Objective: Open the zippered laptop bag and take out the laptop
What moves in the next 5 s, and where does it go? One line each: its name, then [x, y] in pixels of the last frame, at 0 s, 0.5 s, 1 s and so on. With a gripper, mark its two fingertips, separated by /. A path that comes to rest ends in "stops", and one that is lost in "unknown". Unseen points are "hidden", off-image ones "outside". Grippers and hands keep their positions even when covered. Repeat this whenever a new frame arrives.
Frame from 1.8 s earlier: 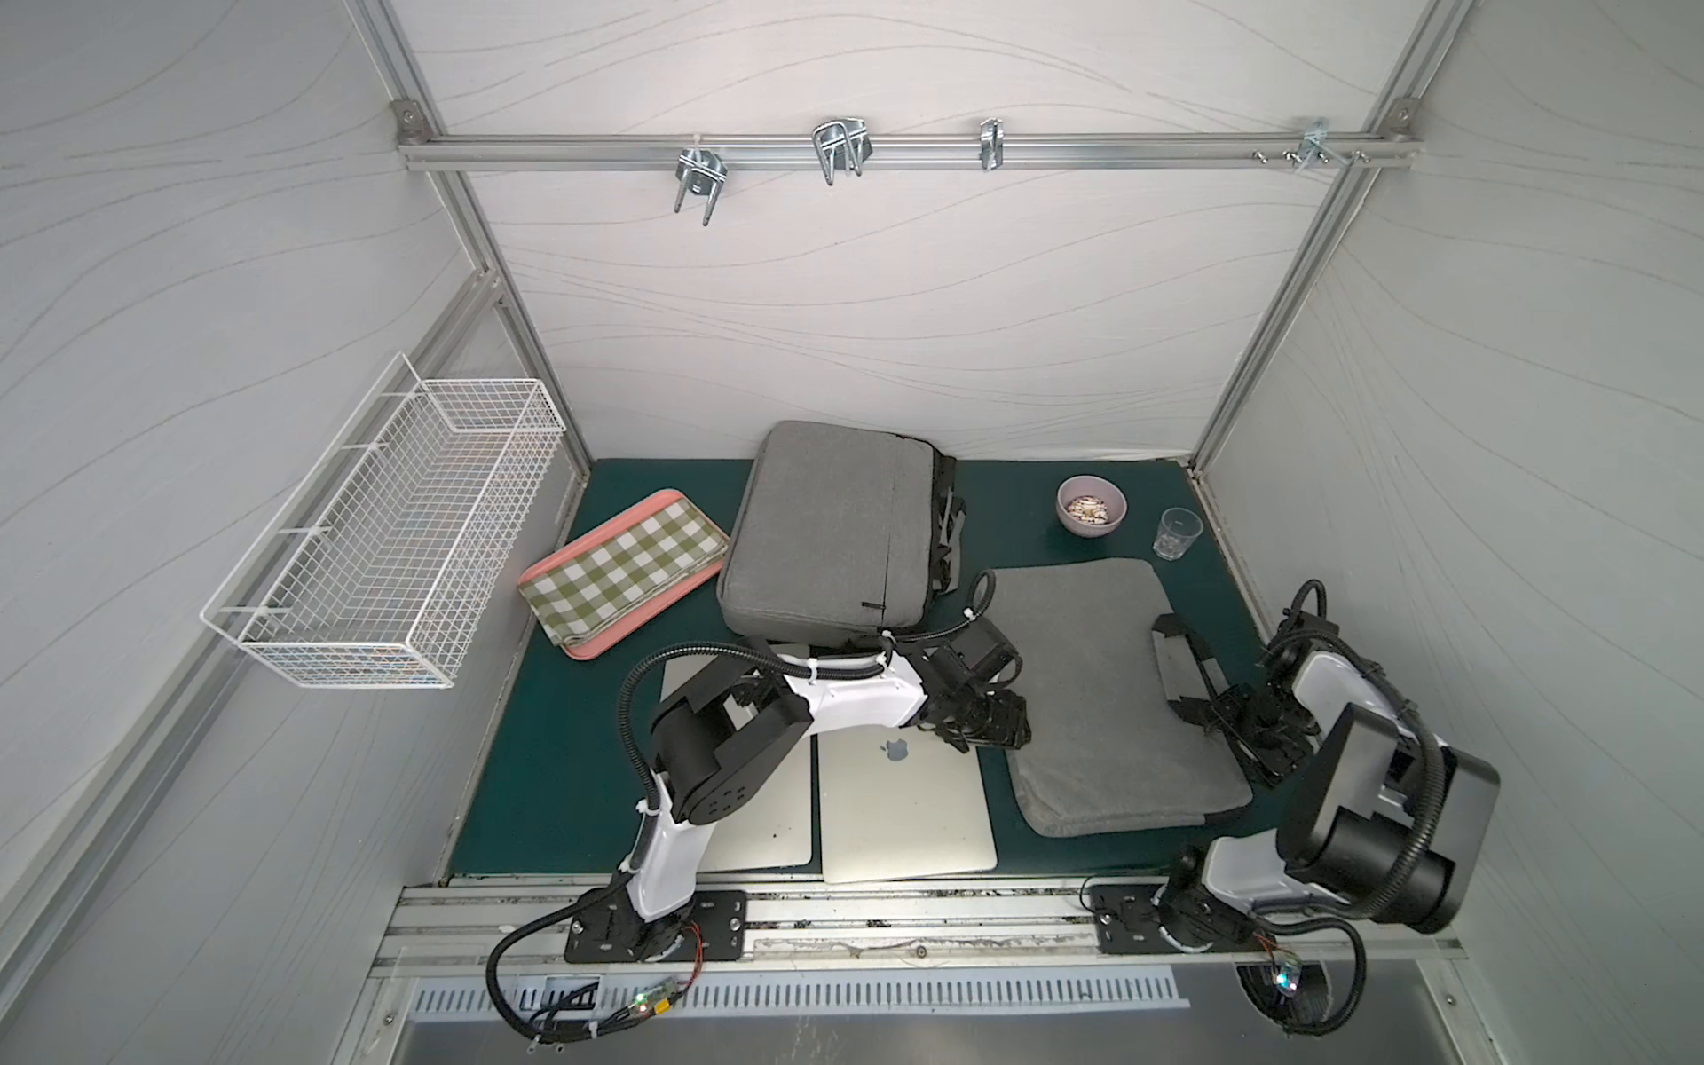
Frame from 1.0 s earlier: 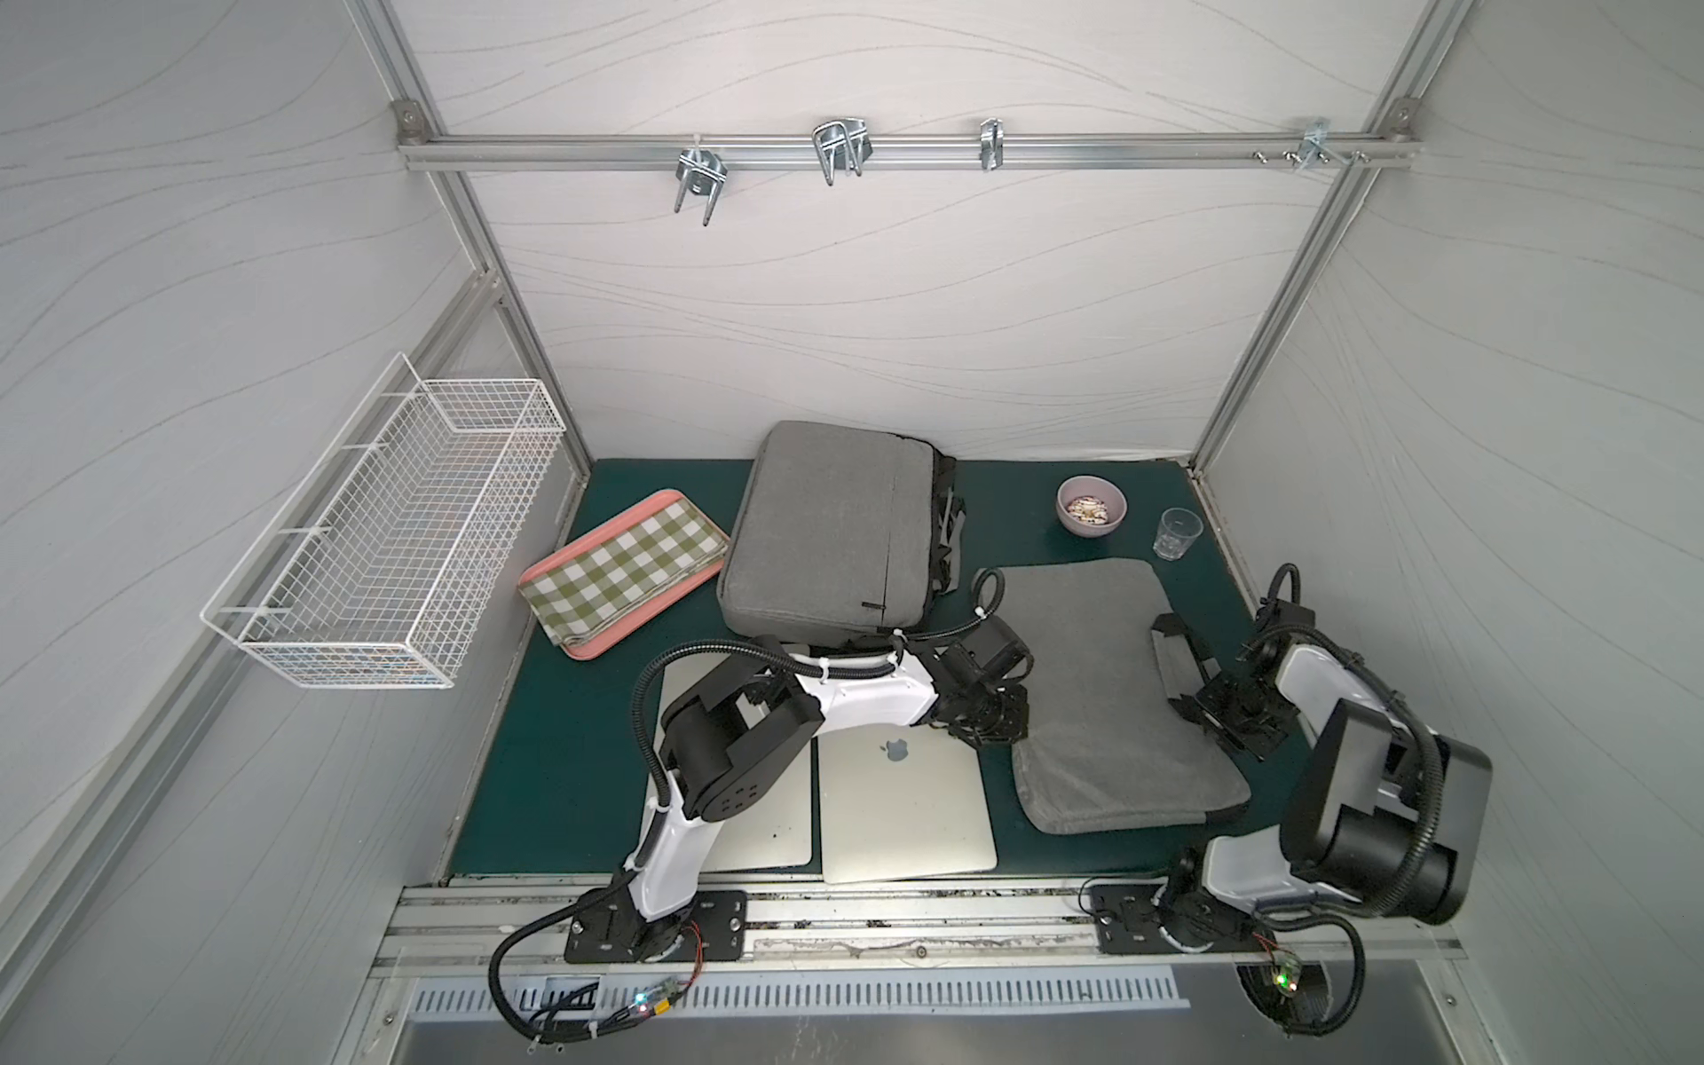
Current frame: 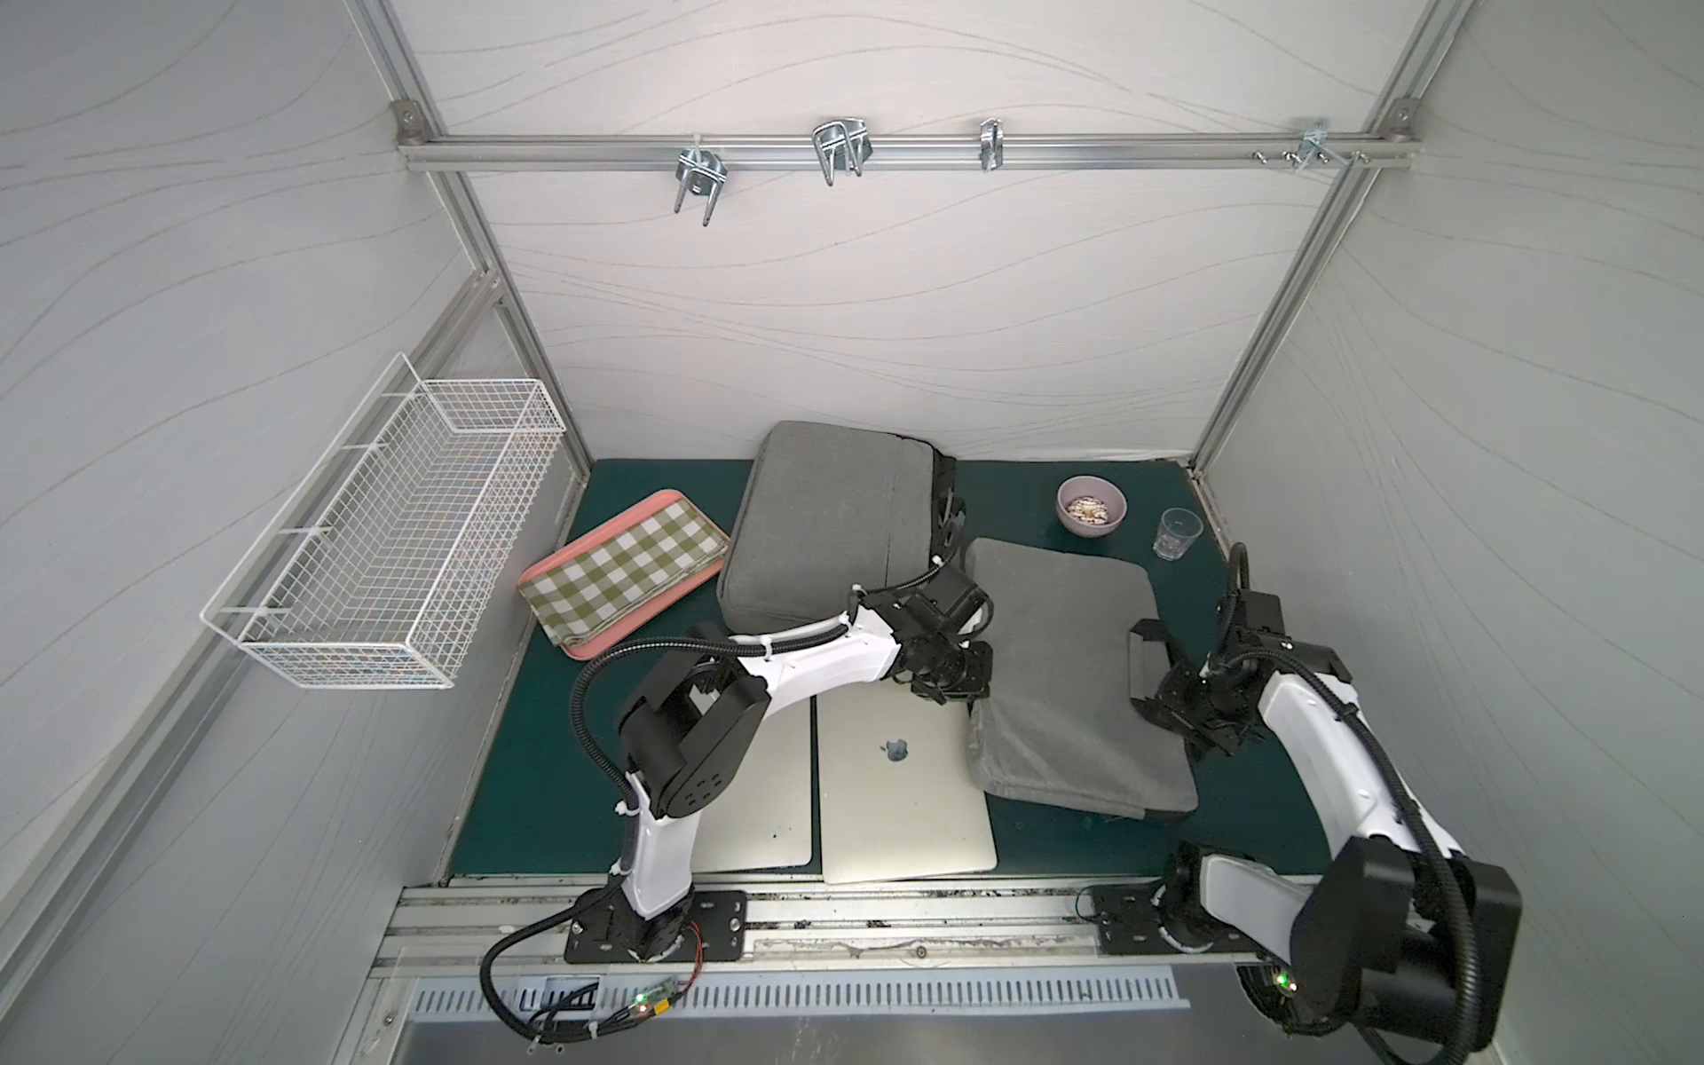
gray zippered laptop bag with handles: [1076, 671] [1057, 662] [1041, 655] [1038, 651] [1022, 637] [982, 621] [945, 605] [924, 599] [939, 604] stops
robot's left gripper: [984, 691]/[985, 691] [955, 663]/[956, 663] [954, 666]/[954, 666] [955, 664]/[956, 664] [943, 623]/[944, 624] [902, 576]/[902, 576] [869, 541]/[869, 541] [835, 528]/[851, 529] [799, 512]/[829, 509] [784, 544]/[817, 533] [812, 668]/[847, 648]
robot's right gripper: [1158, 715]/[1174, 728] [1137, 737]/[1168, 762] [1124, 743]/[1147, 762] [1132, 746]/[1134, 747] [1121, 727]/[1122, 728] [1038, 740]/[1040, 741] [962, 708]/[963, 709] [908, 705]/[910, 706] [926, 680]/[966, 692] [1003, 643]/[1049, 657] [1069, 607]/[1115, 623]

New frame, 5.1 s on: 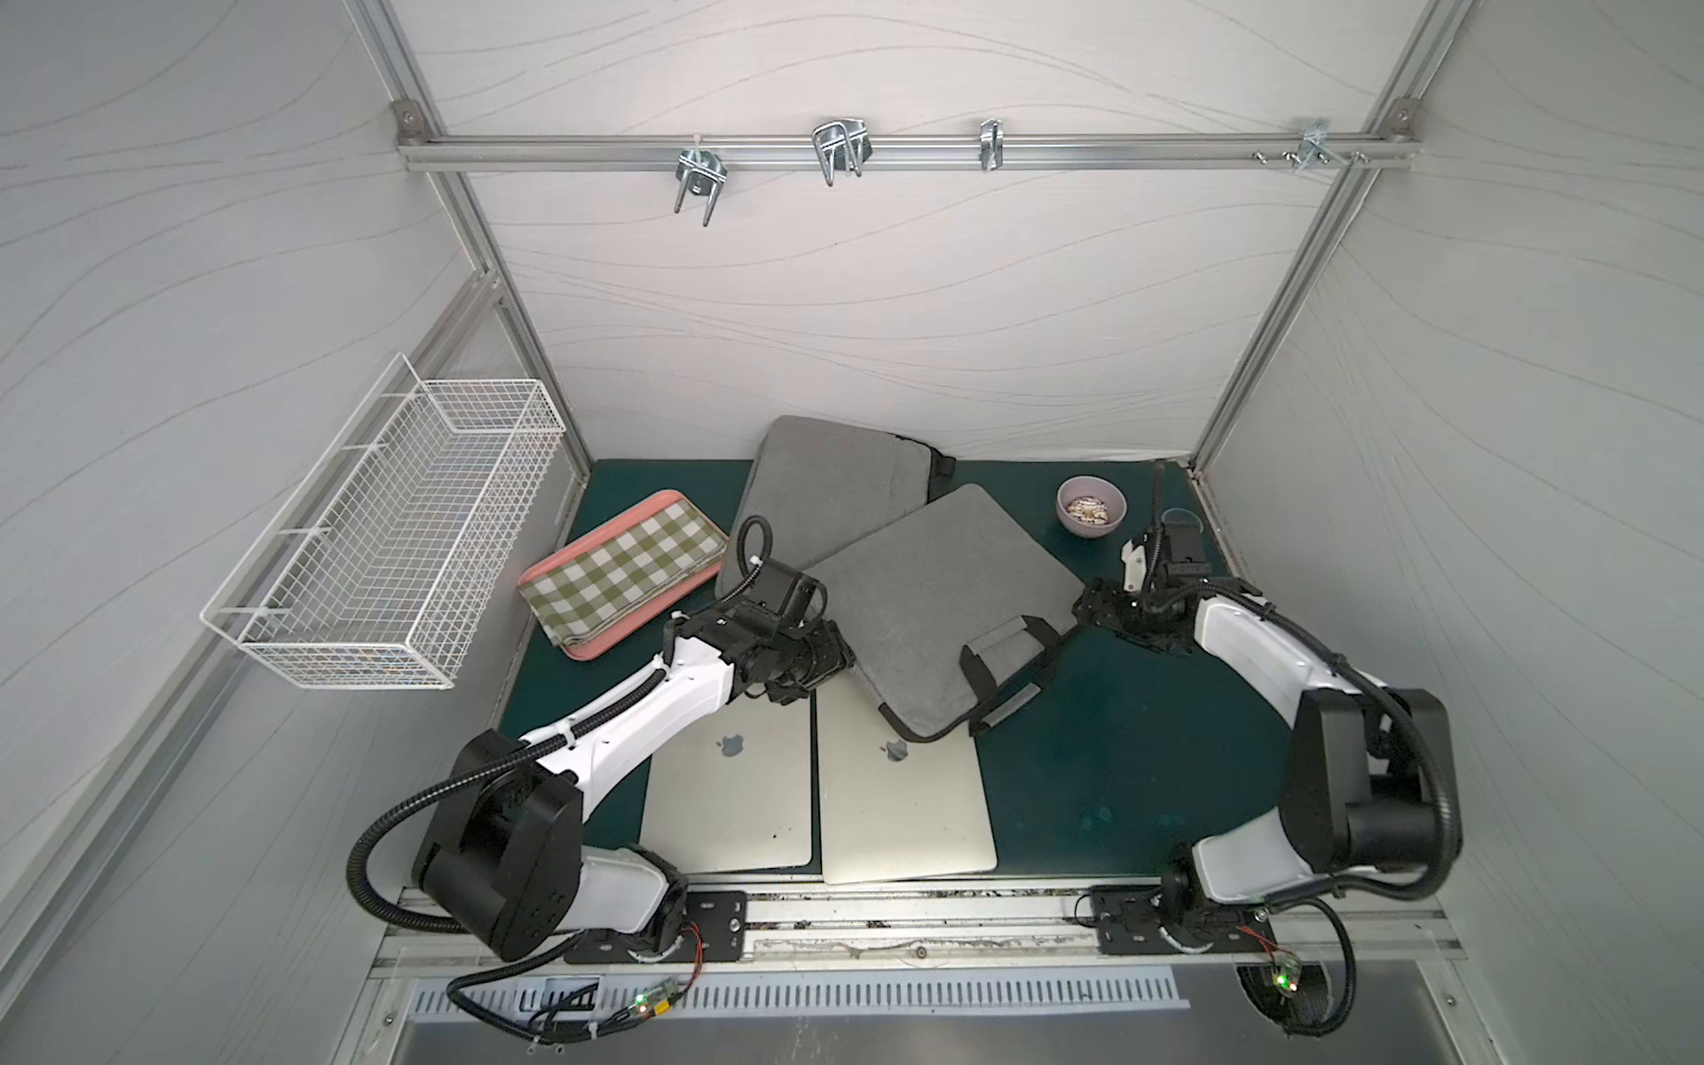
gray zippered laptop bag with handles: [942, 604] [942, 604] [942, 604] [941, 603] [919, 588] [887, 568] [868, 558] stops
robot's left gripper: [820, 679]/[854, 658] [856, 693]/[882, 675] [868, 686]/[875, 681] [871, 678]/[871, 678] [826, 616]/[826, 616] [771, 552]/[771, 552] [755, 536]/[763, 534] [732, 544]/[766, 536] [750, 602]/[785, 585] [808, 658]/[835, 628] [842, 646]/[857, 623]
robot's right gripper: [1074, 609]/[1119, 626] [1078, 601]/[1111, 622] [1068, 592]/[1088, 609] [1077, 600]/[1079, 602] [1061, 611]/[1062, 613] [1011, 623]/[1013, 626] [977, 646]/[979, 648] [979, 641]/[1009, 651] [1015, 657]/[1044, 663] [1003, 690]/[1034, 691] [989, 692]/[1021, 689]

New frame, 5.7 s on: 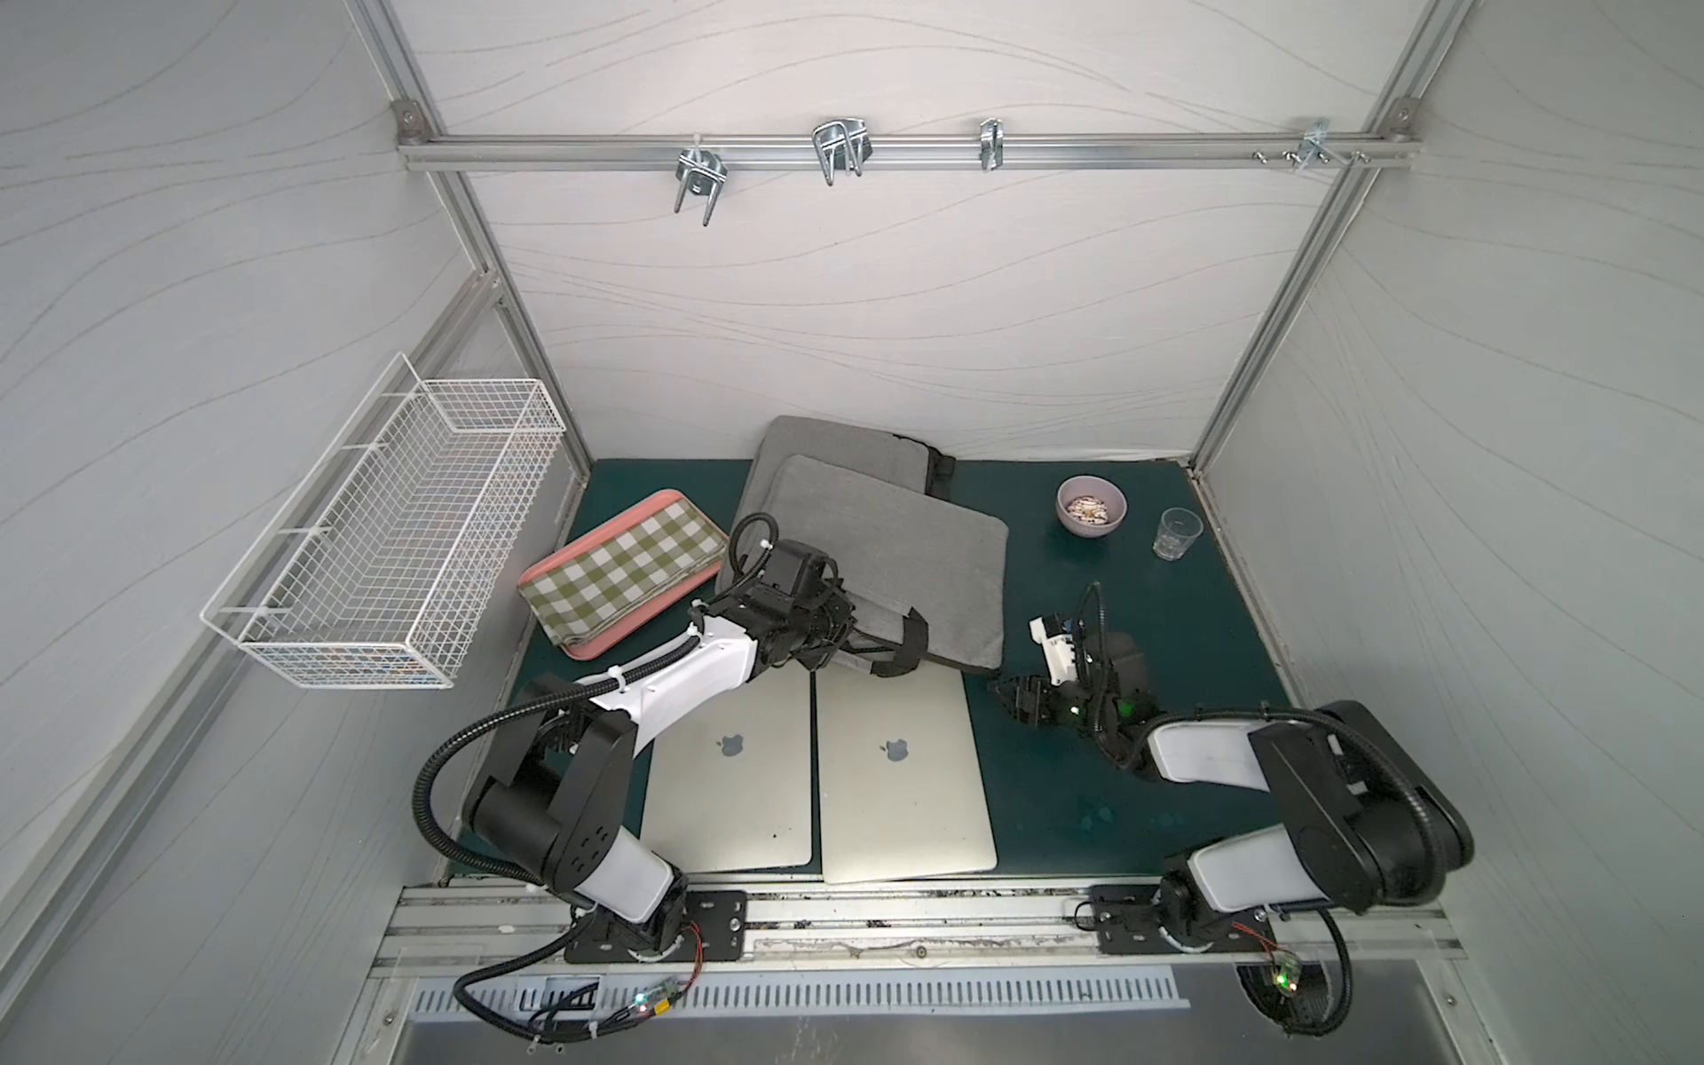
robot's right gripper: [989, 688]/[1013, 685] [973, 676]/[992, 671] [980, 677]/[991, 673] [981, 681]/[988, 679] [980, 685]/[987, 683] [985, 679]/[985, 679] [970, 700]/[971, 699] [950, 697]/[951, 697] [929, 705]/[930, 705] [908, 690]/[909, 690] [898, 685]/[911, 680]

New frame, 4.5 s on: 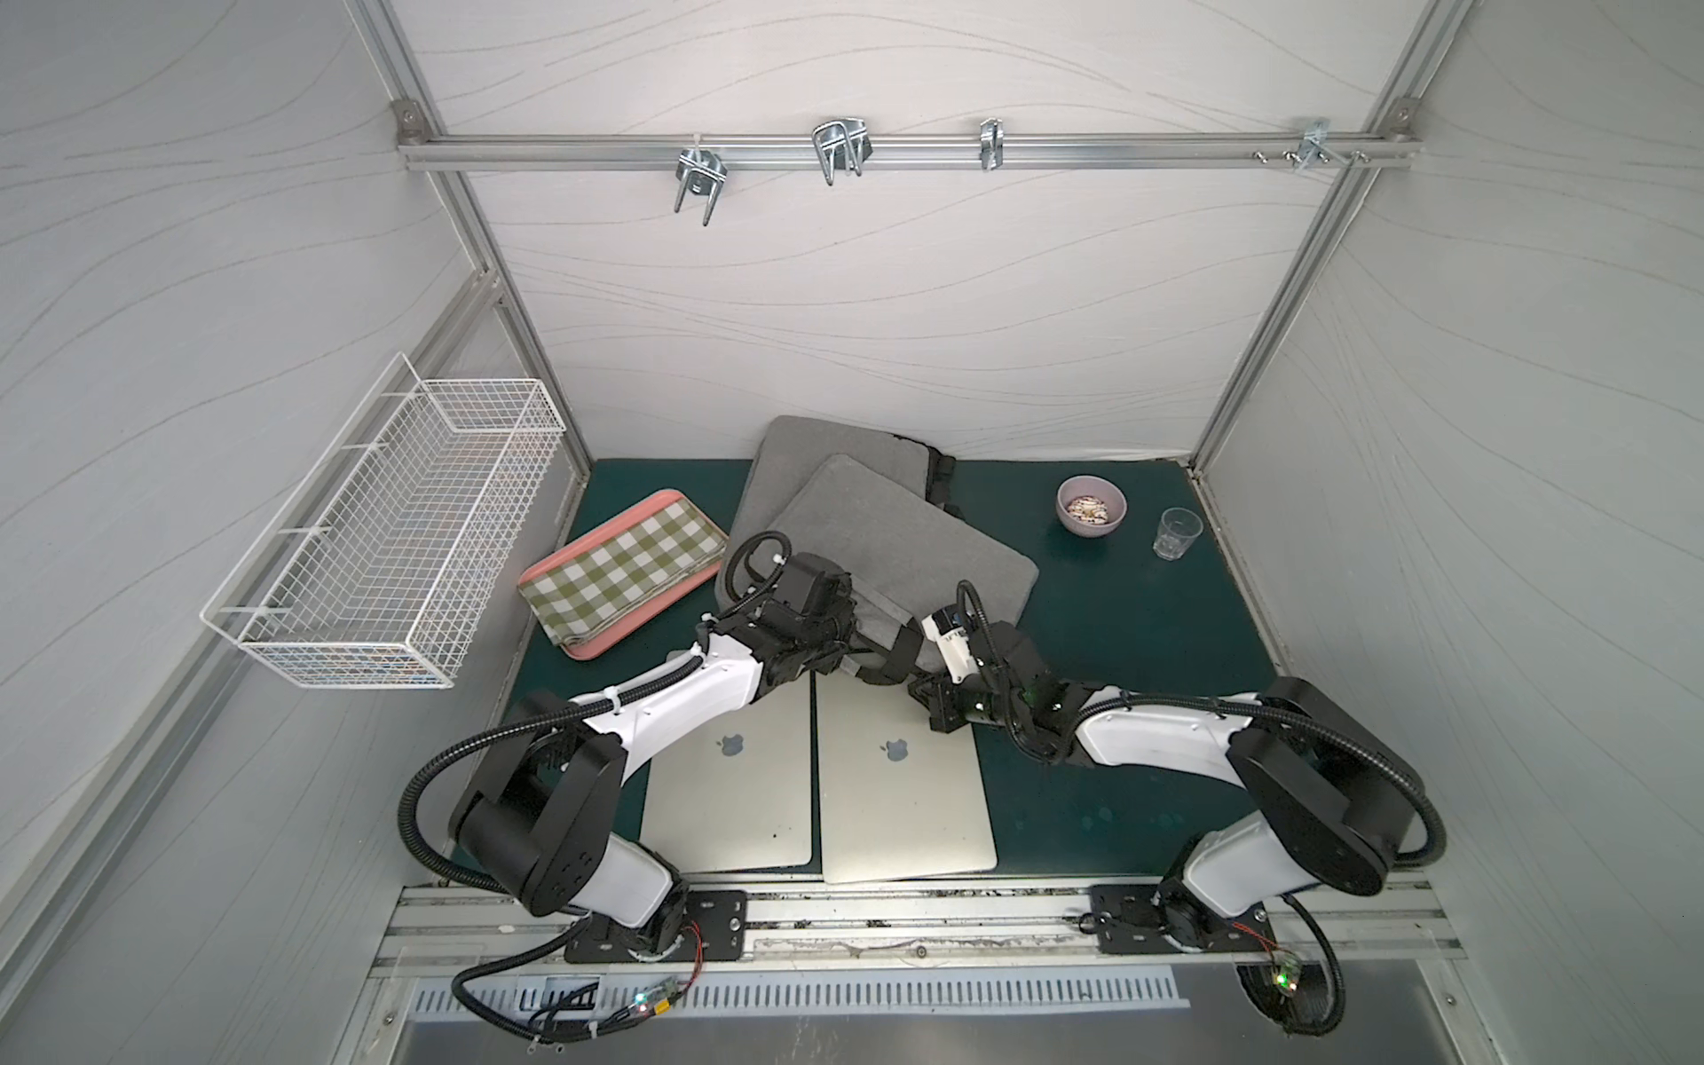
robot's left gripper: [854, 620]/[854, 620] [861, 628]/[861, 628] [864, 629]/[864, 629] [865, 630]/[865, 630] [857, 646]/[870, 621] [884, 675]/[911, 673] [911, 681]/[930, 688] [926, 663]/[933, 666] [928, 672]/[928, 672] [899, 666]/[899, 666] [832, 641]/[832, 641]
robot's right gripper: [908, 690]/[909, 690] [898, 685]/[911, 680] [985, 677]/[1022, 690] [984, 679]/[1008, 710] [990, 690]/[991, 692] [992, 678]/[993, 680] [996, 666]/[998, 669] [1000, 665]/[1002, 667] [1007, 664]/[1008, 666] [1011, 665]/[1012, 667] [1023, 670]/[1025, 672]

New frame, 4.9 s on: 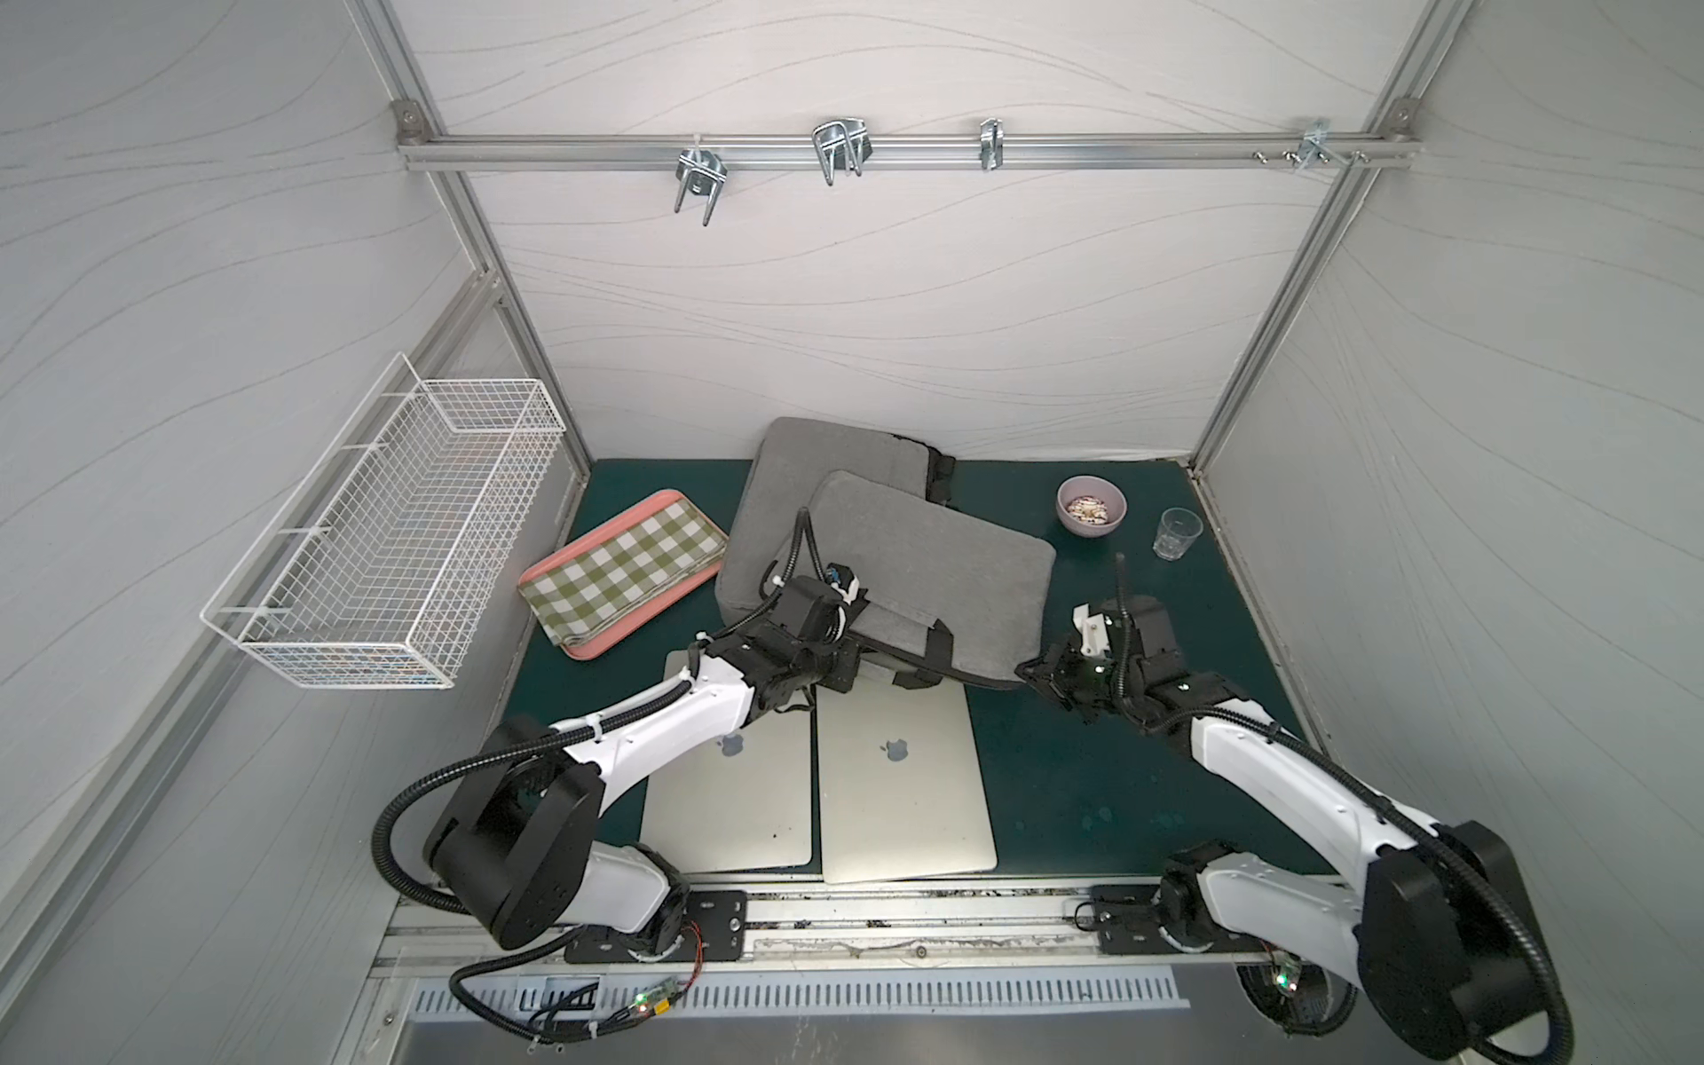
robot's left gripper: [847, 647]/[847, 647] [771, 614]/[771, 614] [753, 601]/[769, 603] [762, 578]/[788, 598] [835, 595]/[843, 633] [843, 589]/[844, 627] [845, 608]/[845, 610] [839, 584]/[839, 584] [843, 555]/[843, 555] [849, 554]/[849, 554] [868, 563]/[868, 563]
robot's right gripper: [1020, 670]/[1022, 672] [1035, 670]/[1037, 673] [1033, 674]/[1035, 676] [1033, 662]/[1036, 664] [1033, 657]/[1035, 659] [1033, 656]/[1035, 658] [1031, 653]/[1033, 655] [1020, 604]/[1021, 605] [1005, 567]/[1022, 580] [1013, 576]/[1033, 600] [944, 610]/[957, 635]

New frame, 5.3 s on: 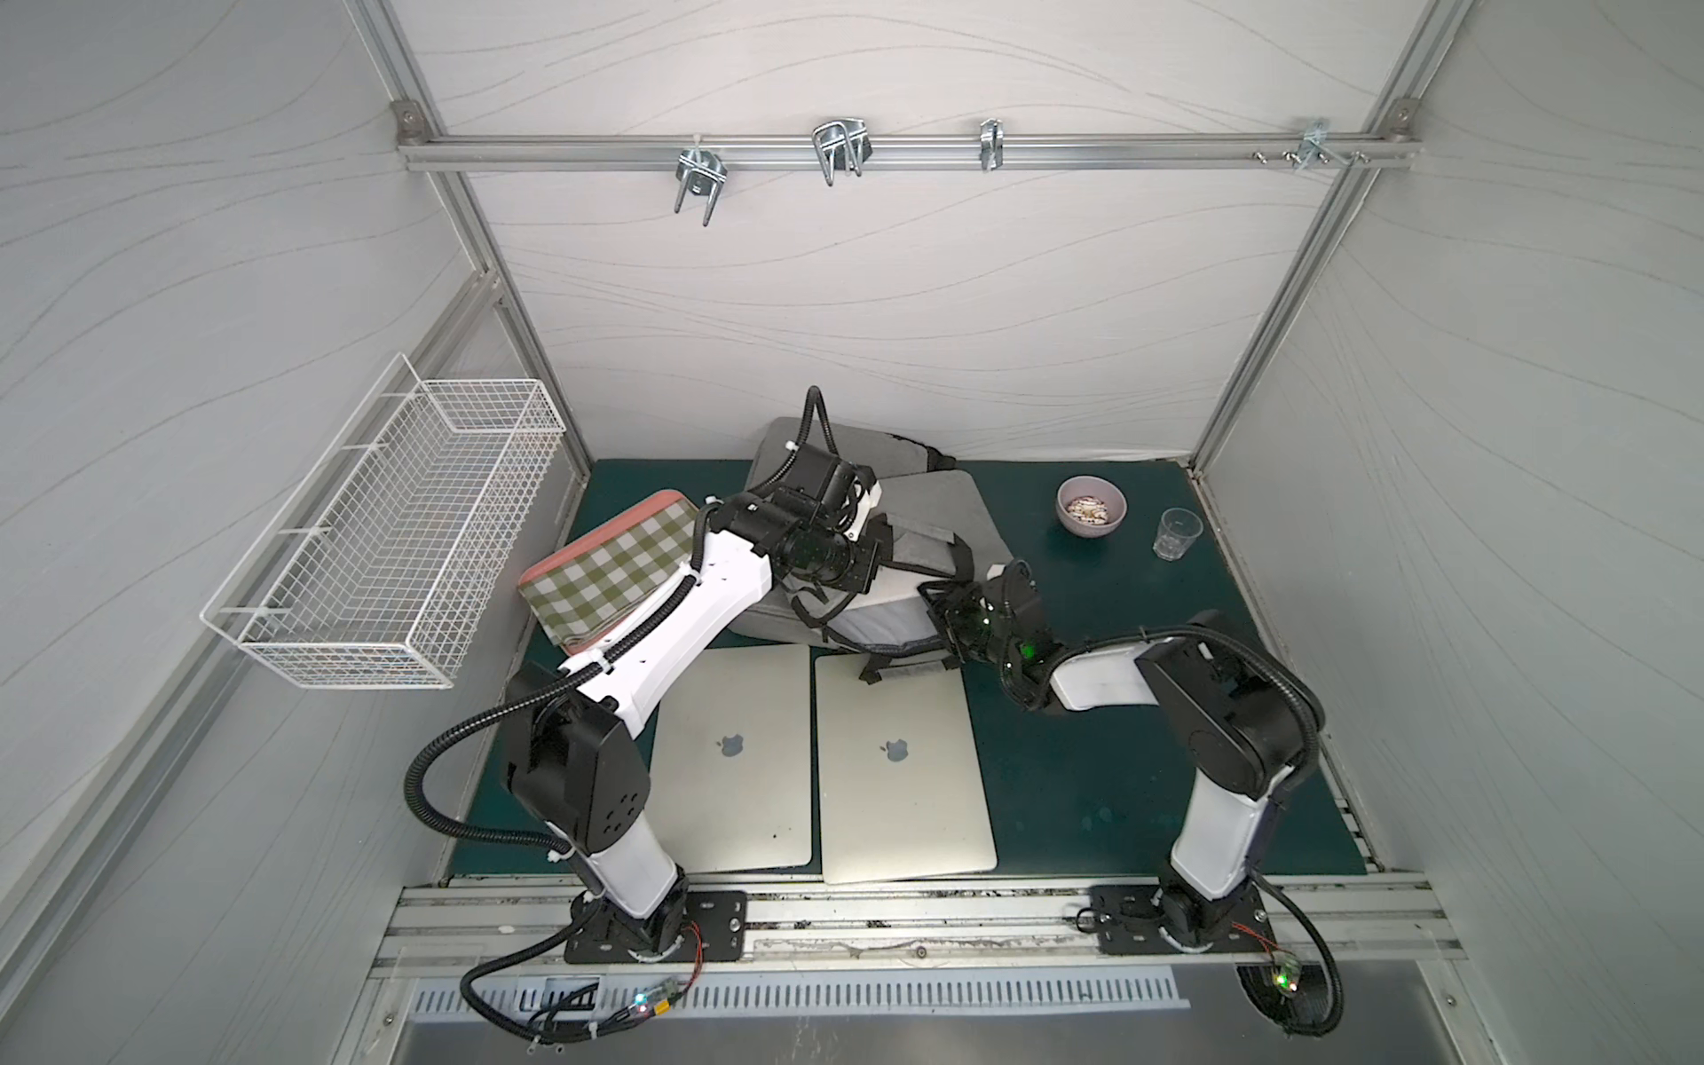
gray zippered laptop bag with handles: [892, 562] [888, 559] [884, 556] [883, 556] [891, 563] [889, 557] [887, 546] [875, 548] [857, 551] stops
silver laptop: [889, 556] [885, 555] [880, 553] [877, 556] [888, 586] [939, 626] [1012, 652] [1022, 645] [1013, 640] [998, 643] [990, 651]
robot's left gripper: [873, 573]/[873, 573] [878, 573]/[878, 573] [878, 576]/[878, 576] [876, 584]/[876, 584] [875, 603]/[875, 603] [875, 604]/[875, 604] [871, 590]/[894, 596] [810, 521]/[852, 530] [747, 518]/[786, 524] [729, 507]/[768, 516] [738, 524]/[766, 530]
robot's right gripper: [920, 588]/[928, 610] [896, 554]/[898, 574] [891, 545]/[891, 561] [897, 554]/[897, 558] [904, 600]/[904, 605] [958, 637]/[959, 642] [1049, 660]/[1051, 665] [1074, 651]/[1075, 655] [1063, 641]/[1065, 645] [1044, 648]/[1046, 652] [1035, 649]/[1037, 653]

